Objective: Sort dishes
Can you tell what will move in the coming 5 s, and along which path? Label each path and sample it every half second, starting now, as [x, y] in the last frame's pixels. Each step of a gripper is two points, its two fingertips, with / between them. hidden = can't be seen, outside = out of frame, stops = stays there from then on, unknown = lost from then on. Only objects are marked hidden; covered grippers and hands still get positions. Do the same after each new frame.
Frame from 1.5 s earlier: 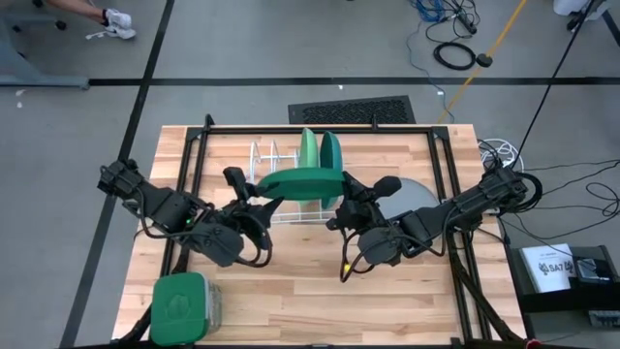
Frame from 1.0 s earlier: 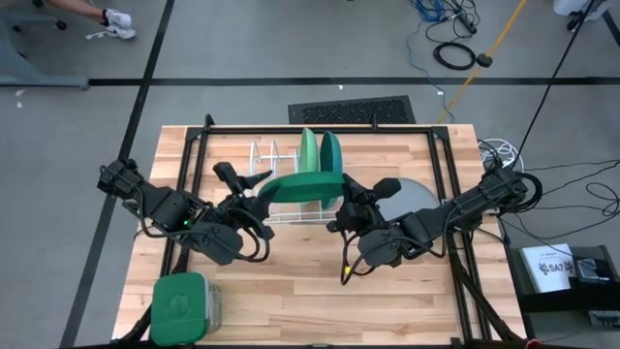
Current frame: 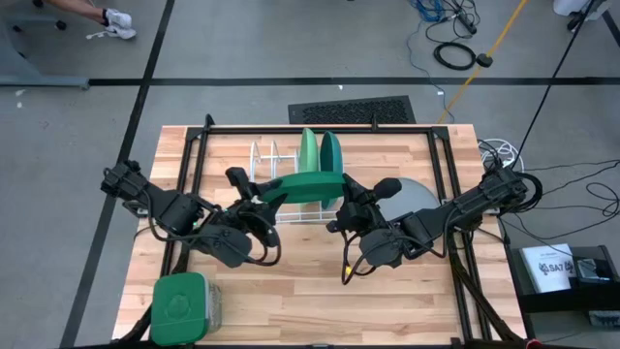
dark green plate: [304, 187] [292, 181] [280, 176] [271, 174] [260, 173] [274, 158] [271, 156] [268, 153] [269, 167] [279, 163] [282, 161]
robot's left gripper: [282, 180]/[288, 192] [285, 177]/[285, 178] [279, 175]/[279, 176] [280, 167]/[279, 168] [258, 161]/[258, 161] [272, 138]/[271, 138] [272, 115]/[272, 116] [269, 124]/[268, 125] [273, 137]/[273, 137] [287, 134]/[287, 135] [291, 130]/[289, 132]
robot's right gripper: [344, 175]/[344, 175] [342, 183]/[343, 183] [324, 221]/[330, 208] [327, 229]/[333, 216] [326, 229]/[332, 216] [316, 218]/[321, 205] [320, 213]/[324, 201] [318, 211]/[322, 198] [304, 203]/[308, 190] stops

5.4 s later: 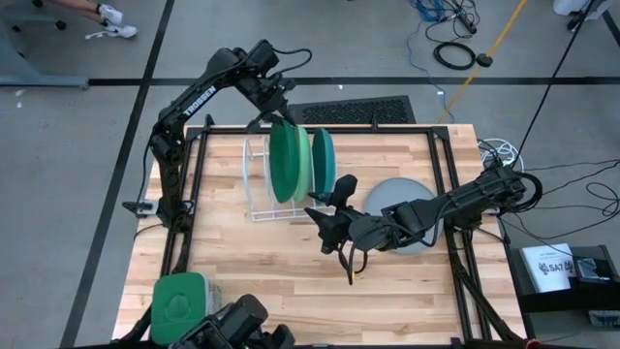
dark green plate: [284, 160] [284, 159] [281, 166] [279, 173] stops
gray plate: [403, 215] [403, 215] [403, 215] [403, 215] [403, 215] [403, 215] [403, 215] [396, 212] [385, 214] [363, 239] [341, 230]
robot's left gripper: [294, 127]/[292, 130] [295, 125]/[289, 132] [295, 123]/[289, 132] [285, 127]/[279, 135] [281, 132]/[275, 142] [281, 142]/[276, 156] [282, 162]/[276, 175] [280, 174]/[274, 188] [279, 177]/[272, 191] [278, 179]/[272, 192] [277, 196]/[270, 207]
robot's right gripper: [306, 207]/[309, 193] [306, 207]/[309, 193] [306, 207]/[309, 193] [306, 207]/[309, 193] [314, 211]/[317, 198] [364, 231]/[366, 218] [386, 256]/[388, 244] [391, 252]/[393, 242] [381, 248]/[381, 247] [368, 275]/[368, 275] [361, 266]/[361, 266]

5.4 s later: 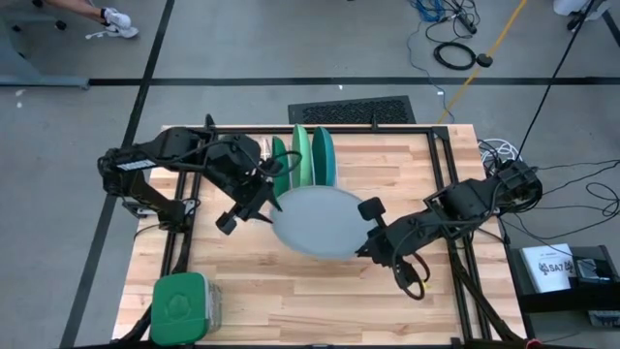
gray plate: [323, 222] [321, 221] [319, 223] [316, 228] [314, 225] [313, 196] [296, 133] [257, 106] [262, 118] [261, 125] [252, 131]
robot's left gripper: [281, 211]/[273, 222] [281, 223]/[271, 233] [284, 220]/[276, 230] [276, 229]/[275, 229] [272, 230]/[272, 230] [277, 219]/[277, 219] [258, 164]/[258, 164] [243, 139]/[243, 139] [256, 142]/[256, 142] [275, 167]/[275, 167] [260, 166]/[260, 166]
robot's right gripper: [357, 254]/[357, 254] [355, 253]/[355, 253] [353, 251]/[353, 251] [353, 251]/[353, 251] [353, 248]/[349, 236] [362, 219]/[361, 206] [378, 218]/[378, 205] [377, 214]/[381, 204] [376, 207]/[380, 197] [375, 199]/[380, 190] [376, 204]/[380, 195]

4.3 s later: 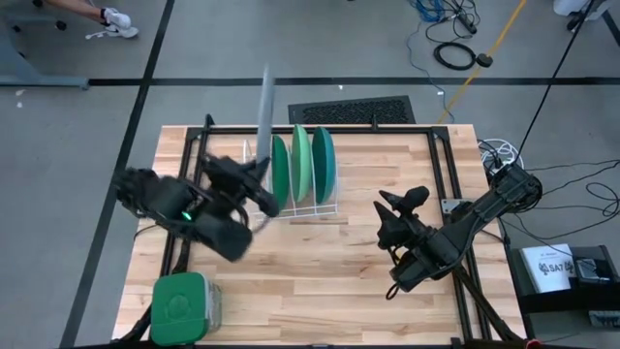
gray plate: [264, 122] [255, 129] [250, 137] [251, 148] [252, 159] [254, 166] [258, 167] [261, 169] [264, 173] [267, 176] [270, 182]
robot's left gripper: [268, 156]/[268, 156] [272, 172]/[272, 172] [255, 168]/[255, 168] [256, 179]/[256, 179] [261, 182]/[261, 182] [265, 183]/[265, 183] [266, 182]/[266, 182] [264, 187]/[273, 190] [270, 185]/[279, 188] [277, 179]/[286, 184] [272, 173]/[282, 180]
robot's right gripper: [375, 200]/[380, 191] [375, 200]/[380, 191] [377, 211]/[382, 201] [377, 212]/[382, 203] [377, 212]/[382, 203] [377, 212]/[382, 203] stops

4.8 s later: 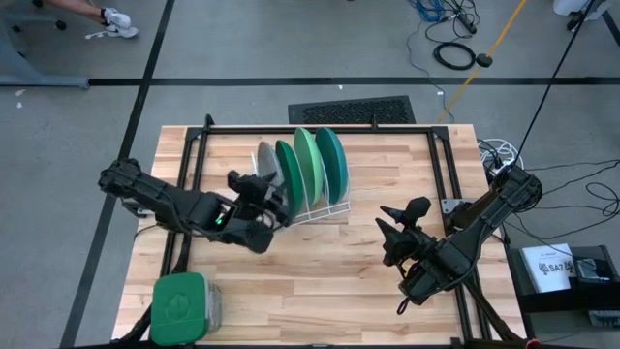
light green plate: [308, 167] [308, 167] [308, 167] [308, 167] [308, 167] [308, 169] [309, 174] [309, 179] stops
teal plate: [331, 166] [331, 166] [331, 166] [331, 166] [331, 166] [332, 168] [332, 175] [333, 181] stops
robot's left gripper: [279, 174]/[288, 181] [266, 177]/[276, 185] [260, 201]/[269, 211] [255, 214]/[263, 224] [255, 213]/[263, 222] [255, 212]/[263, 222] [255, 210]/[264, 220] [255, 210]/[264, 220] [257, 212]/[265, 221] [258, 211]/[267, 221] [232, 174]/[235, 177]
robot's right gripper: [377, 217]/[381, 207] [368, 211]/[374, 201] [364, 199]/[370, 191] [359, 204]/[364, 196] [348, 200]/[353, 192] [344, 195]/[349, 188] [341, 208]/[344, 200] [341, 221]/[342, 213] [341, 215]/[343, 207] [351, 209]/[354, 199] [382, 188]/[385, 177]

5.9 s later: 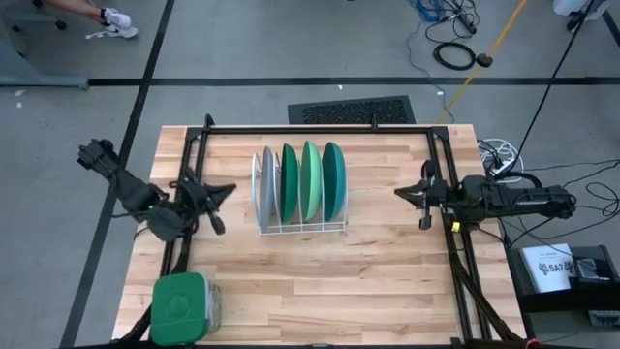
robot's left gripper: [236, 185]/[236, 185] [253, 199]/[253, 199] [245, 195]/[245, 195] stops
robot's right gripper: [394, 192]/[394, 190] [393, 200]/[393, 199] stops

